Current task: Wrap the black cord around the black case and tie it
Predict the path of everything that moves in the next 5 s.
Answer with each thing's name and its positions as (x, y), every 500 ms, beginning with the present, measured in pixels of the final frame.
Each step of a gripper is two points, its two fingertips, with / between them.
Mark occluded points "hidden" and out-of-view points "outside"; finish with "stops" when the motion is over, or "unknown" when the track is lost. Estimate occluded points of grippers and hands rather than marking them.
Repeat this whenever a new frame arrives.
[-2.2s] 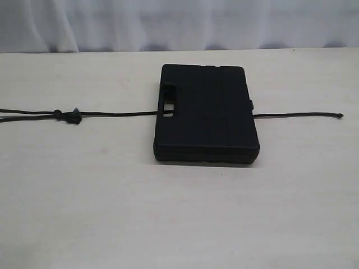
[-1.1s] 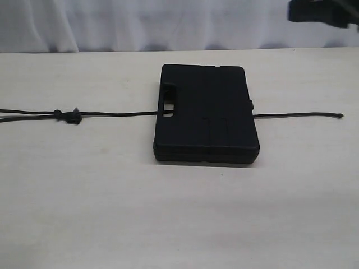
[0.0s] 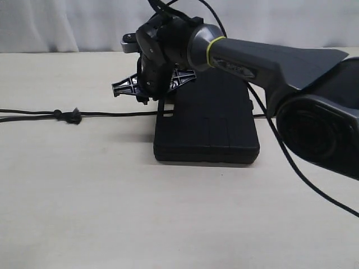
black plastic case: (206, 114) (206, 114) (206, 114) (209, 112) (202, 110) (187, 110) (167, 93) (138, 103) (138, 104) stops
black cord with knotted loop: (140, 114) (140, 114) (140, 114) (140, 112) (129, 115) (121, 118) stops
robot's right gripper: (140, 103)/(157, 100) (146, 105)/(163, 101) (149, 113)/(165, 109) (154, 112)/(161, 111) (143, 100)/(151, 99) (141, 69)/(150, 71) (131, 41)/(140, 46) (125, 53)/(132, 60) (125, 54)/(132, 60) (125, 53)/(132, 60) (132, 52)/(140, 59)

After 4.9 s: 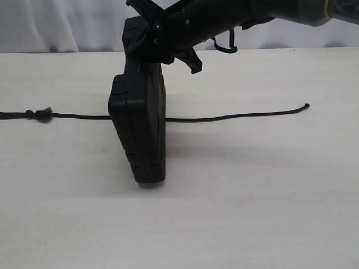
black plastic case: (140, 104) (146, 103) (148, 103) (148, 103) (149, 103) (156, 103) (162, 103) (166, 104) (169, 106) stops
robot's left gripper: outside (65, 53)/(65, 53) (140, 96)/(140, 96) (140, 90)/(140, 90) (142, 91)/(142, 91) (138, 111)/(138, 111) (138, 111)/(138, 111) (138, 111)/(138, 111) (140, 109)/(140, 109) (154, 111)/(154, 111) (176, 89)/(176, 89)
robot's right gripper: (126, 52)/(134, 59) (136, 53)/(143, 59) (137, 54)/(145, 60) (138, 54)/(146, 59) (138, 53)/(150, 63) (140, 33)/(157, 43) (146, 49)/(164, 55) (147, 57)/(159, 60) (156, 55)/(169, 57) (151, 59)/(165, 60) (151, 59)/(164, 60)

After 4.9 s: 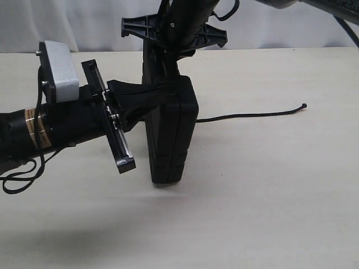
robot's left gripper: (168, 93)/(168, 93) (182, 83)/(182, 83) (180, 90)/(180, 90) (183, 89)/(183, 89) (182, 89)/(182, 89) (182, 89)/(182, 89) (137, 69)/(137, 69) (64, 57)/(64, 57) outside (6, 100)/(13, 111) outside/(2, 124)

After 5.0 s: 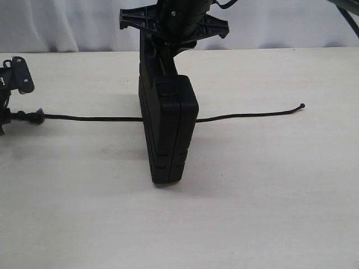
black cord with knotted loop: (116, 119) (118, 118) (125, 119) (135, 119) (136, 120) (138, 120) (140, 120) (142, 118) (141, 115) (150, 109) (168, 104)
robot's left gripper: outside/(2, 124) (6, 134)/(6, 134) (72, 163)/(81, 159) (50, 133)/(59, 139) (76, 127)/(64, 147) (75, 149)/(61, 165) (69, 157)/(65, 162) (63, 126)/(62, 132) (55, 88)/(57, 91) (71, 70)/(74, 75) (97, 73)/(99, 79)

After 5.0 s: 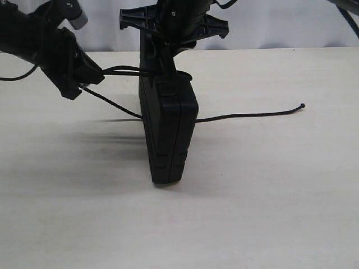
black cord with knotted loop: (168, 104) (182, 101) (184, 103) (190, 104) (191, 104) (193, 103) (195, 105) (196, 106) stops
robot's left gripper: (97, 73)/(99, 79) (124, 68)/(127, 74) (138, 63)/(142, 69) (118, 75)/(123, 97) (127, 78)/(128, 79) (139, 69)/(139, 70) (148, 69)/(148, 70) (143, 80)/(143, 81) (122, 59)/(129, 76) (25, 14)/(25, 14) outside

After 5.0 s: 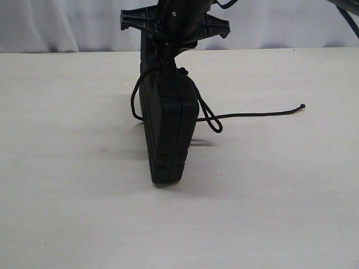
black plastic case: (167, 106) (167, 106) (167, 106) (167, 106) (167, 106) (167, 106) (167, 106) (167, 106) (167, 106) (162, 107) (155, 109)
black cord with knotted loop: (197, 106) (197, 108) (197, 111) (197, 111) (197, 111) (197, 111) (197, 111) (197, 111) (197, 111) (195, 111) (192, 111)
robot's right gripper: (151, 56)/(165, 56) (151, 56)/(165, 56) (151, 56)/(165, 56) (151, 56)/(165, 56) (151, 56)/(165, 56) (151, 55)/(164, 56) (151, 55)/(164, 56) (151, 55)/(164, 56) (150, 55)/(164, 56) (149, 56)/(163, 56) (110, 67)/(124, 67)

